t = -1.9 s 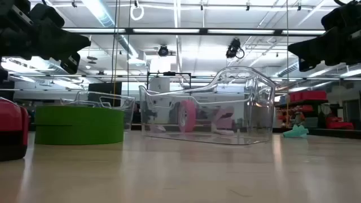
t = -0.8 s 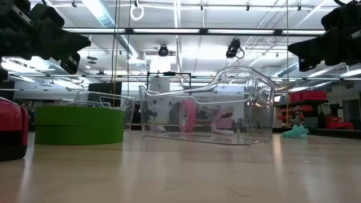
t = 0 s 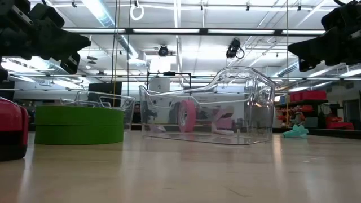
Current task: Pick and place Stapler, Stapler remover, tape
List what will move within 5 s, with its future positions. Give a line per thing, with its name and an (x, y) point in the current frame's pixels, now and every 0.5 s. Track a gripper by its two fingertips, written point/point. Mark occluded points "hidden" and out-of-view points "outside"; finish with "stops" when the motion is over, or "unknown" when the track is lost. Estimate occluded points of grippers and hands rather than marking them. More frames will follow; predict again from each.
robot's left gripper: (90, 44)/(88, 43) (90, 45)/(88, 43) (90, 44)/(88, 43) (90, 44)/(88, 43) (90, 45)/(88, 43) (90, 45)/(89, 43) (90, 39)/(90, 38) (91, 33)/(90, 33) (83, 8)/(83, 7) outside outside

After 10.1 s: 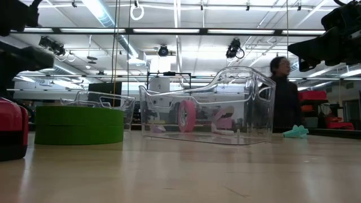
red stapler: (11, 130) (11, 130) (14, 129) (16, 128) (23, 72) (48, 11) (140, 18) (165, 34) (185, 26) (200, 32) (208, 66)
robot's left gripper: outside outside outside outside outside (31, 14)/outside (115, 23)/(103, 15) (144, 38)/(135, 35) (169, 30)/(163, 28) (182, 37)/(176, 36) (189, 72)/(181, 74)

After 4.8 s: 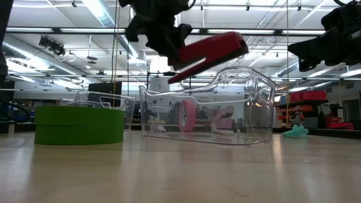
red stapler: (208, 56) (208, 80) (205, 96) (197, 101) (196, 107) (198, 116) (196, 125) stops
robot's left gripper: (186, 60)/(179, 61) (190, 82)/(183, 84) (185, 94)/(177, 95) (177, 95)/(167, 95) (178, 97)/(168, 97) (180, 104)/(169, 104) (181, 103)/(168, 103) (186, 78)/(170, 79) (176, 44)/(158, 40) (143, 44)/(120, 32) (114, 37)/(92, 11)

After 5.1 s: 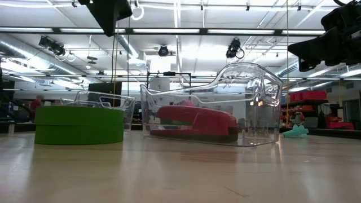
green tape roll: (80, 116) (80, 116) (80, 116) (80, 116) (80, 116) (80, 116) (77, 116) (75, 116) (76, 112) (84, 94) (106, 68)
robot's left gripper: (108, 35)/(86, 6) (94, 45)/(66, 17) (60, 85)/(22, 71) (67, 93)/(30, 87) (66, 102)/(28, 97) (61, 116)/(21, 115) (57, 116)/(34, 116) (58, 116)/(43, 116) (57, 115)/(44, 115) (65, 97)/(52, 96) (91, 64)/(81, 61)

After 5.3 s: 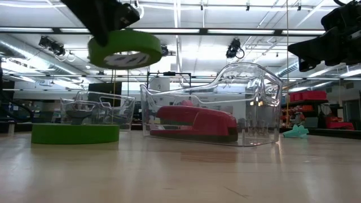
green tape roll: (125, 50) (118, 57) (112, 65) (105, 71) (99, 76) (101, 97) (100, 108) (104, 124) (105, 127) stops
robot's left gripper: (113, 48)/(105, 45) (139, 50)/(136, 47) (117, 67)/(115, 66) (100, 71)/(100, 71) (103, 78)/(105, 78) (104, 98)/(107, 98) (104, 101)/(108, 101) (102, 100)/(109, 101) (117, 79)/(123, 78) (122, 65)/(125, 59) (117, 61)/(118, 53)

